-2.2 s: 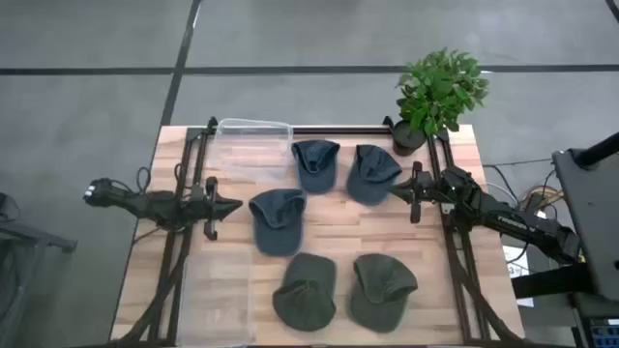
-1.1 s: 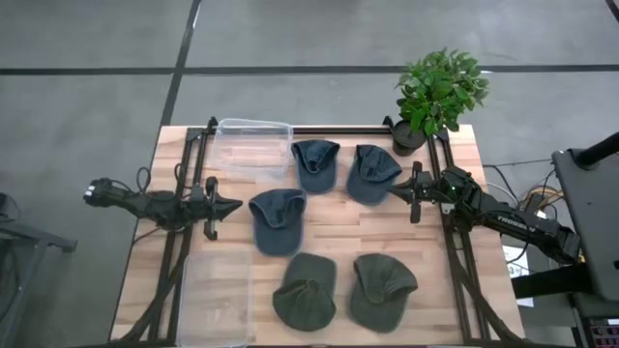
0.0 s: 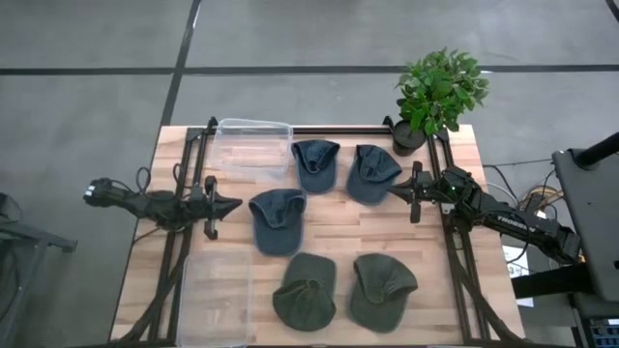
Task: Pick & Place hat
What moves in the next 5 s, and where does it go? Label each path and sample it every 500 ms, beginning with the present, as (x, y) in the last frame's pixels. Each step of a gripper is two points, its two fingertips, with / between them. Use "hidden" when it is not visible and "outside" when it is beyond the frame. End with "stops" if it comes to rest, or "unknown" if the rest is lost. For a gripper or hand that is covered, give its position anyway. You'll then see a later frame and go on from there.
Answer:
blue baseball cap: (373, 174) (373, 174) (373, 174) (373, 174) (372, 173) (366, 166) (360, 160) (341, 151) (303, 138) (266, 126) (251, 128)
robot's left gripper: (242, 204)/(242, 204) (240, 197)/(240, 197) (236, 192)/(236, 192) (232, 183)/(232, 183) (231, 182)/(231, 182) (231, 181)/(231, 181) (231, 181)/(231, 181) (231, 180)/(231, 180) (228, 170)/(228, 170) (229, 167)/(229, 165) (231, 163)/(232, 162)
robot's right gripper: (386, 189)/(386, 189) (388, 175)/(388, 175) (389, 172)/(389, 172) (382, 196)/(384, 200) (387, 189)/(393, 193) (382, 191)/(387, 194) (373, 183)/(373, 183) (370, 159)/(370, 159) (339, 151)/(339, 151) (296, 138)/(296, 138) (277, 138)/(277, 137)

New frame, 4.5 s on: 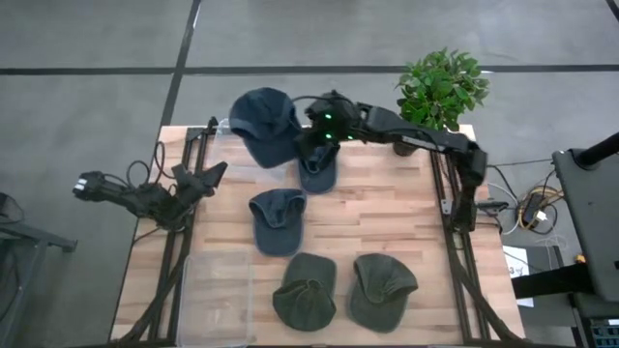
blue baseball cap: (266, 126) (251, 128) (238, 132) (234, 142) (233, 144) (219, 135) (226, 130) (238, 130) (244, 134) (249, 139) (255, 142)
robot's left gripper: (229, 167)/(229, 165) (231, 163)/(232, 162) (236, 165)/(238, 164) (237, 165)/(238, 164) (232, 161)/(232, 161) (220, 154)/(220, 153) (235, 148)/(235, 147) (245, 150)/(245, 149) (250, 153)/(250, 149) stops
robot's right gripper: (296, 138)/(296, 138) (277, 138)/(277, 137) (270, 146)/(270, 146) (268, 152)/(268, 151) (269, 139)/(271, 135) (271, 127)/(277, 117) (271, 129)/(277, 118) (273, 131)/(279, 119) (273, 131)/(279, 119) (273, 131)/(279, 119) (279, 136)/(283, 123)

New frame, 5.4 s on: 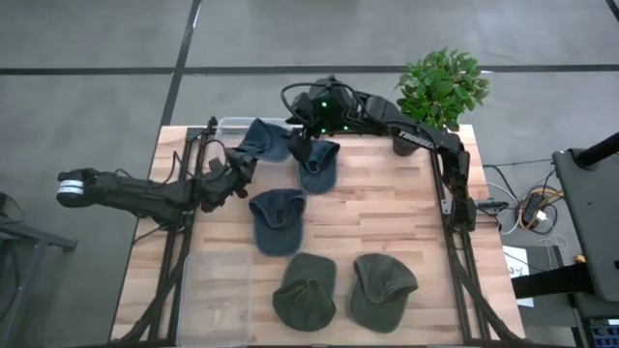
blue baseball cap: (262, 143) (268, 150) (268, 151) (268, 152) (268, 152) (268, 152) (268, 152) (268, 152) (263, 153) stops
blue baseball cap: (315, 164) (315, 164) (315, 164) (315, 164) (315, 164) (315, 164) (314, 164) (311, 164) (313, 155) (322, 134) (290, 123)
robot's right gripper: (281, 134)/(287, 123) (281, 135)/(287, 123) (306, 159)/(310, 147) (320, 186)/(324, 176) (337, 203)/(342, 198) (336, 186)/(342, 185) (334, 178)/(339, 179) (327, 177)/(328, 177) (336, 167)/(336, 167) (348, 150)/(348, 150) (323, 127)/(323, 127)

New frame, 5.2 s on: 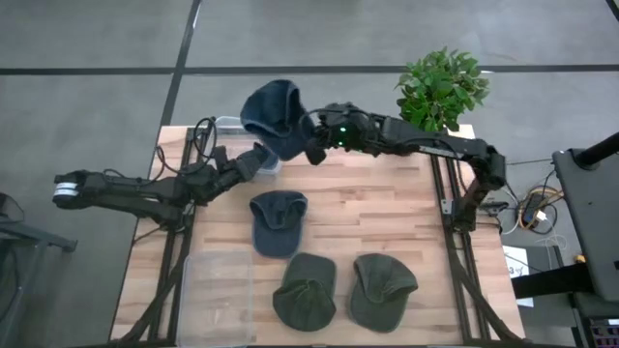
blue baseball cap: (277, 119) (269, 122) (261, 126) (246, 123) (231, 132) (235, 135) (238, 138) (242, 140) (242, 142) stops
robot's left gripper: (264, 153)/(267, 152) (262, 150)/(264, 148) (262, 148)/(262, 148) (249, 141)/(249, 140) (233, 152)/(233, 151) (235, 152)/(235, 151) (239, 152)/(239, 151) (238, 153)/(240, 148) (247, 145)/(245, 138) (251, 139)/(249, 133) (258, 142)/(257, 139)
robot's right gripper: (312, 130)/(312, 130) (300, 132)/(300, 132) (297, 126)/(298, 126) (307, 111)/(316, 99) (312, 112)/(323, 97) (312, 113)/(323, 97) (311, 117)/(322, 102) (310, 117)/(321, 102) (309, 118)/(320, 104) (314, 135)/(323, 120) (323, 182)/(328, 170)

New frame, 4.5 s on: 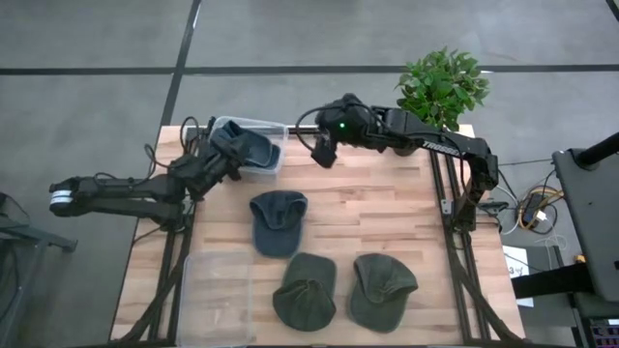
blue baseball cap: (279, 223) (279, 223) (279, 223) (279, 223) (278, 223) (277, 223) (277, 223) (275, 225) (294, 201) (317, 152) (319, 123)
robot's left gripper: (251, 139)/(249, 133) (258, 142)/(257, 139) (258, 136)/(258, 137) (258, 135)/(258, 136) (258, 135)/(258, 136) (258, 135)/(257, 136) (258, 135)/(257, 136) (258, 136)/(258, 136) (258, 136)/(258, 136) (260, 137)/(260, 138) (274, 154)/(276, 158)
robot's right gripper: (314, 135)/(323, 120) (323, 182)/(328, 170) (319, 216)/(324, 208) (306, 219)/(313, 215) (295, 228)/(303, 224) (294, 232)/(302, 227) (295, 234)/(302, 229) (297, 236)/(297, 236) (319, 213)/(319, 213) (340, 173)/(340, 173) (337, 147)/(338, 147)

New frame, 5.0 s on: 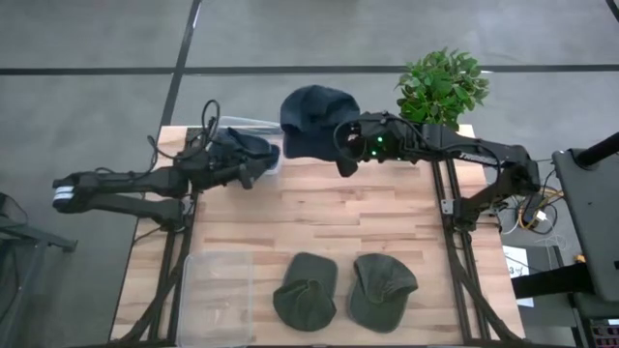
blue baseball cap: (319, 123) (299, 130) (282, 134) (263, 129) (243, 124) (239, 125) (245, 132) (251, 138) stops
robot's left gripper: (274, 154)/(276, 158) (275, 151)/(278, 154) (274, 153)/(275, 153) (256, 138)/(256, 138) (230, 139)/(230, 139) (239, 145)/(240, 145) (240, 149)/(243, 144) (244, 148)/(246, 140) (243, 130)/(244, 124) (249, 132)/(252, 129) (260, 143)/(264, 144)
robot's right gripper: (337, 147)/(338, 147) (324, 153)/(324, 153) (317, 150)/(317, 149) (320, 140)/(326, 132) (320, 140)/(329, 125) (321, 141)/(329, 126) (321, 141)/(329, 126) (321, 141)/(329, 126) (321, 144)/(329, 129) (337, 193)/(340, 180) (344, 233)/(345, 222)

